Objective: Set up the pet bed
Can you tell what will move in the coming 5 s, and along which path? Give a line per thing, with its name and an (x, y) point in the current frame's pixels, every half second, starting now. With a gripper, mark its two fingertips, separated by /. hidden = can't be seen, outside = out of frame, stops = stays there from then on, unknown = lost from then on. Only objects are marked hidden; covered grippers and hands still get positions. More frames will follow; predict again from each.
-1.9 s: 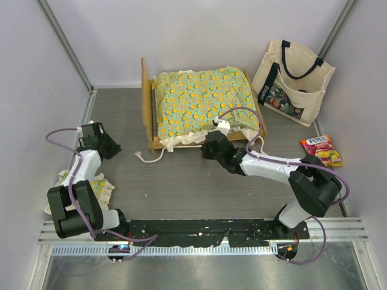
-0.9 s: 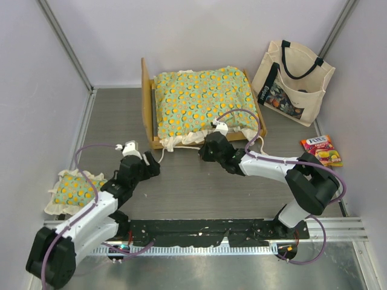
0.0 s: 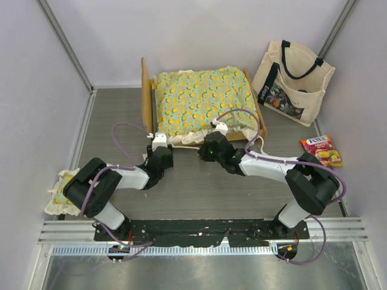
wooden pet bed frame: (202, 107) (202, 107) (202, 107) (202, 107) (202, 107) (202, 107) (202, 107) (195, 114) (195, 125) stops
large lemon-print mattress with ties: (205, 106) (205, 106) (205, 106) (205, 106) (205, 106) (205, 106) (205, 106) (201, 115) (200, 126) stops
robot's left gripper: (158, 156)/(169, 156) (162, 160)/(162, 160) (149, 154)/(149, 154) (148, 153)/(149, 153) (130, 154)/(146, 144) (130, 122)/(149, 115) (130, 120)/(149, 115) (128, 119)/(148, 116) (140, 116)/(160, 115) (160, 112)/(180, 112) (170, 106)/(189, 105)
robot's right gripper: (200, 151)/(200, 151) (200, 151)/(200, 151) (201, 149)/(201, 149) (201, 149)/(201, 149) (194, 160)/(206, 158) (253, 103)/(265, 107) (258, 119)/(262, 120) (250, 136)/(252, 136) (254, 153)/(256, 153) (249, 136)/(263, 138) (222, 109)/(235, 112)

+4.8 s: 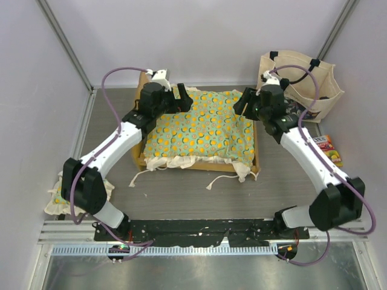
small ruffled lemon-print pillow: (79, 193) (79, 193) (79, 193) (79, 193) (79, 193) (79, 193) (79, 193) (79, 190) (79, 187) (78, 184) (92, 126)
robot's left gripper: (172, 101)/(192, 100) (162, 121)/(181, 120) (154, 121)/(173, 119) (166, 117)/(184, 118) (174, 139)/(190, 139) (160, 127)/(179, 127) (112, 153)/(131, 139) (79, 178)/(92, 157) (76, 190)/(84, 171) (87, 192)/(87, 190) (88, 120)/(88, 120)
robot's right gripper: (234, 107)/(247, 110) (221, 121)/(234, 123) (219, 116)/(233, 118) (193, 99)/(206, 100) (185, 107)/(197, 107) (212, 98)/(228, 98) (222, 131)/(235, 130) (228, 113)/(244, 112) (229, 118)/(245, 117) (229, 120)/(245, 119) (229, 122)/(245, 121)

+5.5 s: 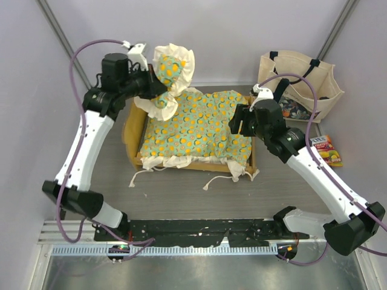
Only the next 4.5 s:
small ruffled lemon-print pillow: (166, 81) (165, 94) (164, 108) (163, 119) (163, 119) (163, 119) (164, 119) (160, 117) stops
robot's left gripper: (166, 88)/(166, 88) (169, 110)/(169, 109) (164, 121)/(165, 121) (154, 121)/(172, 117) (135, 115)/(158, 109) (114, 124)/(139, 117) (113, 128)/(138, 121) (109, 129)/(133, 121) (108, 130)/(133, 122) (100, 131)/(125, 122)
robot's right gripper: (230, 123)/(246, 124) (231, 123)/(247, 123) (230, 124)/(246, 124) (229, 124)/(245, 125) (197, 119)/(211, 120) (160, 106)/(175, 105) (169, 112)/(170, 112) (166, 103)/(166, 103) (157, 110)/(166, 111) (206, 93)/(220, 95)

